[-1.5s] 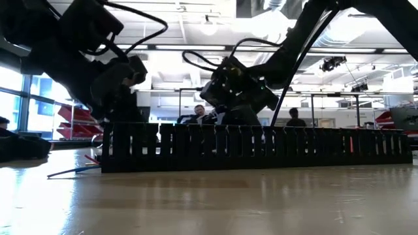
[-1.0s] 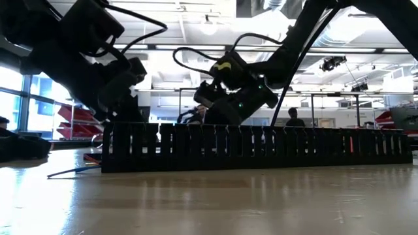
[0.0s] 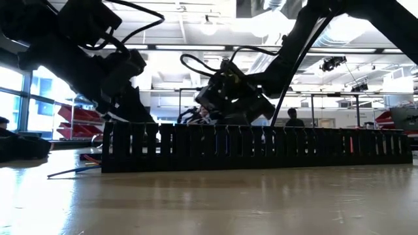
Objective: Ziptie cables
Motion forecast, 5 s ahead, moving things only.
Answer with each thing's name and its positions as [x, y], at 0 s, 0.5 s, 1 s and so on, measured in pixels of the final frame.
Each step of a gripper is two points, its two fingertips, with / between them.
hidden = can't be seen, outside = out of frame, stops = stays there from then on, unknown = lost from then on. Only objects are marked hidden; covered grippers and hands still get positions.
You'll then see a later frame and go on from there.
black slotted cable tray: [257, 148] [257, 148] [257, 148] [257, 148] [255, 148] [254, 149] [253, 149] [254, 149] [257, 149] [261, 149] [266, 149]
long black tray cover: [225, 155] [226, 138] [228, 122] [230, 109] [234, 102] [238, 96] [242, 97] [245, 104] [251, 109] [257, 114] [264, 119]
black zip tie: [289, 82] [289, 82] [289, 81] [291, 80] [294, 79] [298, 78] [298, 78] [298, 80] [302, 83] [308, 87] [314, 91]
robot's left gripper: [158, 130]/[158, 130] [160, 78]/[160, 78] [145, 59]/[145, 59] [137, 55]/[137, 55] [132, 71]/[132, 71] [138, 73]/[138, 73] [139, 61]/[139, 61] [149, 76]/[149, 76] [166, 109]/[166, 109] [166, 123]/[166, 123] [164, 135]/[164, 135]
robot's right gripper: [198, 181]/[188, 178] [197, 153]/[194, 154] [214, 115]/[208, 118] [231, 95]/[221, 102] [247, 82]/[231, 90] [248, 89]/[232, 96] [254, 94]/[237, 100] [256, 105]/[239, 110] [260, 106]/[243, 112] [266, 107]/[247, 114] [271, 123]/[253, 129]

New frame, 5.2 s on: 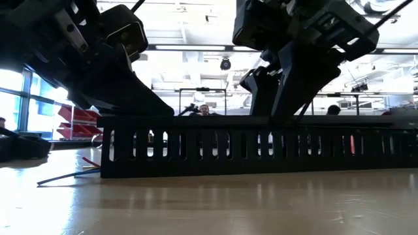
black slotted cable tray: [268, 149] [267, 149] [265, 148] [262, 147] [263, 147] [264, 147] [265, 144] [265, 130] [246, 138] [231, 146] [229, 147]
long black tray cover: [266, 121] [266, 123] [264, 124] [260, 124] [262, 125] [263, 126] [265, 125] [266, 112] [246, 118] [229, 126] [226, 127]
black zip tie: [316, 93] [306, 90] [296, 86] [286, 82] [282, 87] [277, 92] [272, 92] [269, 80] [259, 81] [252, 85] [251, 87]
cable bundle with colored wires: [248, 163] [249, 162] [248, 162] [243, 162] [245, 161] [247, 161] [251, 157] [257, 140] [231, 150] [215, 158] [213, 159]
robot's left gripper: [164, 136]/[164, 136] [166, 139]/[166, 139] [173, 103]/[173, 103] [192, 72]/[192, 72] [227, 87]/[227, 85] [231, 124]/[234, 120] [233, 128]/[236, 123] [227, 80]/[228, 69] [225, 95]/[228, 86] [220, 95]/[222, 84] [201, 108]/[201, 103]
robot's right gripper: [271, 124]/[253, 129] [273, 140]/[258, 145] [255, 138]/[244, 140] [242, 90]/[225, 96] [282, 117]/[256, 116] [274, 144]/[256, 136] [272, 165]/[259, 156] [262, 139]/[252, 134] [256, 137]/[246, 134] [261, 104]/[243, 107] [336, 129]/[327, 129]

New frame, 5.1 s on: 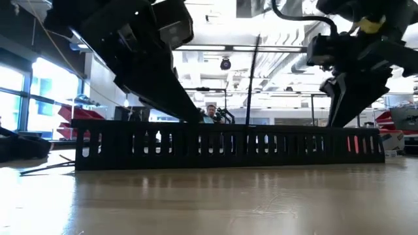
black slotted cable tray: [229, 147] [220, 149] [198, 147] [178, 144] [193, 144] [218, 144] [230, 144] [229, 144] [226, 144] [224, 144] [221, 144]
long black tray cover: [226, 127] [221, 122] [200, 124] [179, 128] [194, 130] [218, 131] [232, 131] [231, 131] [228, 131] [225, 131] [221, 131]
black zip tie: [251, 87] [219, 99] [218, 101] [203, 103] [210, 104] [225, 104] [231, 102] [231, 102] [229, 102] [227, 102] [225, 102]
cable bundle with colored wires: [213, 159] [210, 161] [189, 158] [170, 154] [190, 153] [219, 151] [234, 152] [234, 152] [231, 152] [229, 152] [226, 152]
robot's left gripper: [198, 122]/[197, 121] [201, 102]/[201, 102] [223, 74]/[223, 74] [221, 53]/[221, 53] [150, 151]/[150, 151] [136, 154]/[136, 154] [172, 112]/[172, 112] [126, 107]/[126, 107] [94, 140]/[94, 140] [111, 157]/[111, 157] [107, 153]/[107, 153]
robot's right gripper: [341, 139]/[336, 138] [330, 74]/[328, 76] [271, 139]/[270, 139] [189, 107]/[189, 107] [248, 121]/[249, 121] [300, 144]/[300, 144] [320, 117]/[320, 117] [318, 123]/[318, 123] [352, 120]/[352, 120] [333, 140]/[333, 140] [330, 135]/[330, 135]

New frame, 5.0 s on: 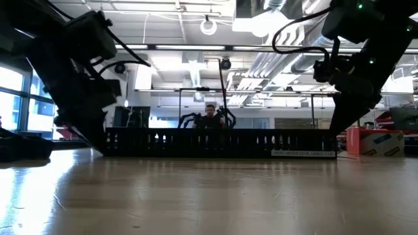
robot's left gripper: [107, 153]/[107, 153] [120, 107]/[120, 107] [146, 64]/[146, 64] [118, 72]/[118, 72] [106, 62]/[106, 62] [115, 62]/[115, 62] [112, 61]/[112, 61] [112, 80]/[112, 80] [112, 83]/[112, 83] stops
robot's right gripper: [330, 135]/[330, 135] [346, 120]/[346, 120] [318, 67]/[318, 67] [325, 52]/[325, 52] [333, 50]/[333, 50] [338, 40]/[338, 40] [337, 42]/[337, 42] [333, 54]/[333, 54] stops

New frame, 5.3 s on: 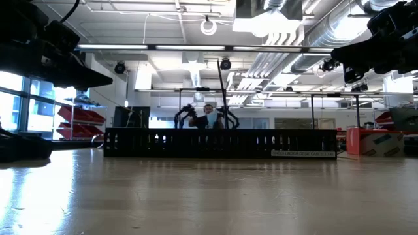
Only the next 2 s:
robot's left gripper: [112, 83]/[112, 83] [112, 83]/[112, 83] [112, 70]/[112, 70] stops

